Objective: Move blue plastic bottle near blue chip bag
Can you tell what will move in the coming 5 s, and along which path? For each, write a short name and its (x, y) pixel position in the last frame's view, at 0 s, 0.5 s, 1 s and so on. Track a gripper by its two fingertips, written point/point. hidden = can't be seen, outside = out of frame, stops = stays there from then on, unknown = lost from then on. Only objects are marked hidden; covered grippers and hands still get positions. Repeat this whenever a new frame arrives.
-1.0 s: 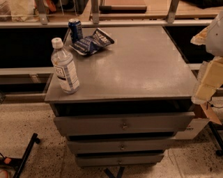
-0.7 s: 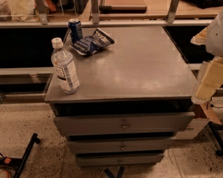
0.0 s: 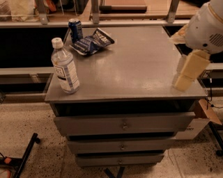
robot gripper with yellow fingers: (177, 90)/(170, 41) (141, 86)/(138, 38) (121, 83)/(120, 31) (117, 82)/(117, 32) (107, 81)/(110, 33) (93, 81)/(103, 37) (82, 82)/(94, 43) (71, 80)/(85, 43) (63, 78)/(76, 43) (60, 75)/(71, 47) (57, 72)/(67, 51)

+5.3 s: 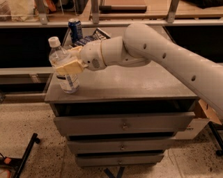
clear plastic bottle with white cap: (64, 67) (69, 66) (74, 65) (80, 63) (90, 59) (98, 54) (102, 49) (105, 44) (106, 39) (103, 39) (102, 40)
robot gripper with yellow fingers: (56, 70)/(63, 54) (61, 69)/(68, 53) (66, 68)/(73, 52) (72, 66)/(80, 50) (82, 61)/(89, 46) (89, 56)/(97, 42) (94, 51)/(102, 38) (97, 46)/(105, 33) (97, 41)/(105, 30) (94, 41)/(103, 29) (93, 42)/(102, 31)

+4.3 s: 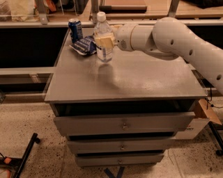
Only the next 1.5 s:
robot gripper with yellow fingers: (95, 40)/(103, 29) (93, 41)/(102, 30) (89, 46)/(108, 29) (85, 51)/(114, 27)

